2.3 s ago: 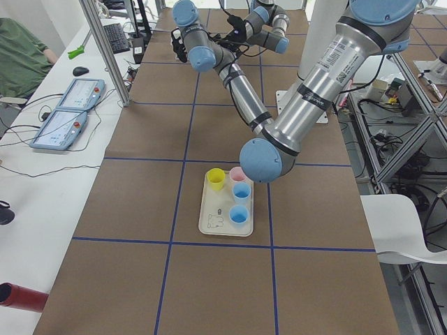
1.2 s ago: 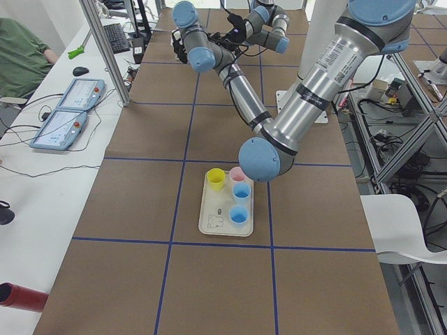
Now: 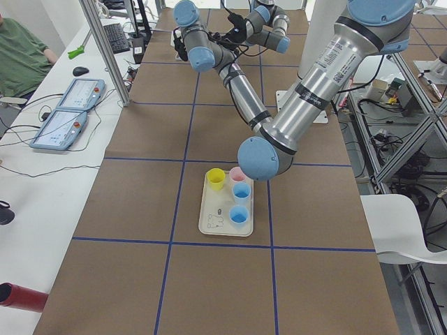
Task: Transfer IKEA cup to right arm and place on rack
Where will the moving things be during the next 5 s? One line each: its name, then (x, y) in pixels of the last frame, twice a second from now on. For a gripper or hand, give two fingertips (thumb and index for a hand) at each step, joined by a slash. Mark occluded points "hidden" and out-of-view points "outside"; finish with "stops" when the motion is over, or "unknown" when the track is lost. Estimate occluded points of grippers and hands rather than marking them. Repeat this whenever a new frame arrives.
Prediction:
grey cup: hidden hidden hidden hidden (180, 29) (178, 22) (176, 13) (176, 8) (176, 11) (177, 14) (177, 17)
robot's left gripper: (214, 58)/(212, 56) (212, 65)/(204, 47) (200, 67)/(192, 48) (187, 83)/(181, 63) (177, 120)/(178, 100) (177, 147)/(181, 126) (180, 155)/(185, 135) (183, 159)/(188, 139) stops
robot's right gripper: (217, 63)/(207, 54) (215, 63)/(206, 54) (208, 61)/(200, 51) (196, 53)/(189, 42) (187, 39)/(180, 28) (182, 25)/(174, 14) (182, 12)/(173, 4) (180, 1)/outside outside (179, 4)/(172, 7) (180, 9)/(173, 13)

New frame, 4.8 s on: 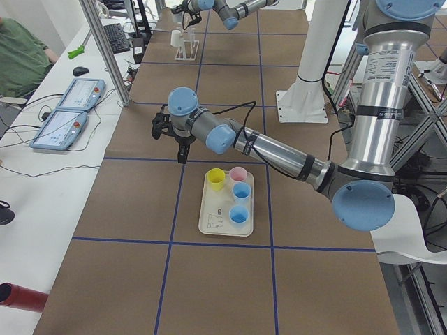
grey cup: (177, 16) (177, 19) (177, 22) (178, 25) (178, 26) (178, 26) (178, 27) (178, 27) stops
robot's right gripper: (180, 8)/(173, 12) (180, 11)/(173, 16) (180, 13)/(173, 17) (180, 14)/(173, 19) (180, 15)/(173, 20) (180, 15)/(174, 20) (181, 15)/(174, 20) (181, 14)/(174, 19) (181, 14)/(175, 19) (181, 17)/(175, 22) (181, 20)/(174, 25)

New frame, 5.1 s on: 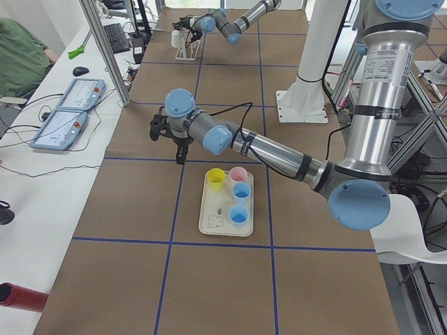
yellow cup: (216, 179) (216, 179) (216, 179) (216, 179) (216, 179) (216, 179) (216, 179) (216, 179) (217, 180) (213, 170) (205, 147)
robot's left gripper: (183, 161)/(187, 141) (183, 161)/(187, 141) (183, 159)/(188, 138) (178, 166)/(185, 147) (189, 168)/(195, 151) (204, 184)/(209, 167) (208, 192)/(212, 175) (212, 191)/(215, 175) (215, 189)/(216, 182) (218, 183)/(218, 183) (209, 171)/(209, 171)
robot's right gripper: (181, 20)/(174, 25) (181, 20)/(172, 26) (179, 20)/(168, 22) (184, 34)/(172, 26) (189, 43)/(181, 33) (193, 44)/(188, 35) stops

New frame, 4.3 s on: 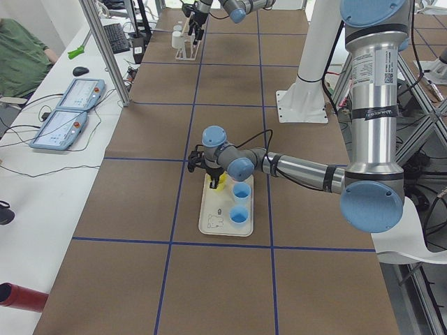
yellow cup: (217, 180) (209, 157) (200, 134) (192, 111) (191, 77) hidden hidden hidden hidden hidden hidden
robot's left gripper: (216, 186)/(216, 185) (216, 178)/(216, 178) (199, 154)/(199, 153) (195, 116)/(195, 115) (196, 79)/(196, 79) (203, 65)/(203, 64) (205, 55)/(205, 55) (209, 54)/(208, 54) (211, 54)/(211, 53) stops
robot's right gripper: (195, 45)/(190, 37) (194, 46)/(189, 37) (191, 46)/(184, 38) (190, 50)/(181, 41) (201, 58)/(189, 50) (208, 60)/(194, 51) (213, 59)/(199, 50) stops

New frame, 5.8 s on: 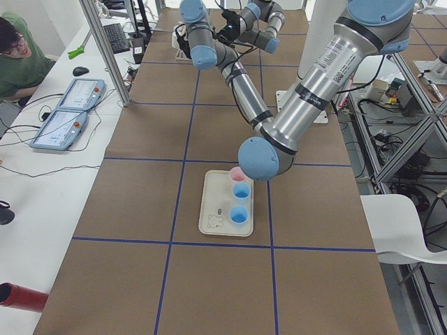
yellow cup: hidden hidden hidden hidden hidden hidden hidden (177, 20) (178, 16) (179, 9) (181, 2)
robot's left gripper: (214, 53)/(214, 52) (214, 53)/(214, 53) (214, 53)/(214, 52) (216, 54)/(212, 48) (217, 57)/(208, 39) (206, 67)/(199, 48) (193, 101)/(190, 82) (185, 117)/(185, 98) (186, 121)/(186, 102) (183, 134)/(187, 115) (184, 138)/(188, 119)
robot's right gripper: (215, 59)/(202, 50) (216, 60)/(203, 51) (216, 62)/(204, 53) (214, 61)/(204, 53) (213, 61)/(203, 53) (204, 60)/(196, 52) (192, 49)/(186, 40) (186, 38)/(180, 29) (184, 19)/(178, 10) (188, 5)/outside outside

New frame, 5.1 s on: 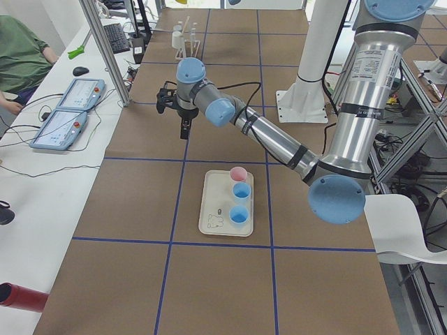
yellow cup: (181, 1) (178, 3) (177, 8) (178, 14) (178, 16) (179, 16) (179, 17) (180, 21) (180, 25) stops
hand on the left: (22, 106)/(22, 111) (21, 106)/(22, 110) (21, 105)/(22, 110) (21, 105)/(22, 110) (21, 105)/(22, 110) (21, 105)/(22, 110) (21, 105)/(22, 110) (21, 105)/(22, 110) (21, 105)/(22, 110) (24, 98)/(24, 102) (27, 90)/(27, 95)
robot's right gripper: outside outside (178, 1)/(171, 1) (178, 8)/(172, 9) (180, 8)/(173, 10) (180, 8)/(174, 10) (180, 8)/(174, 10) (181, 8)/(174, 11) (181, 8)/(174, 11) (181, 7)/(171, 9) (181, 12)/(171, 8)

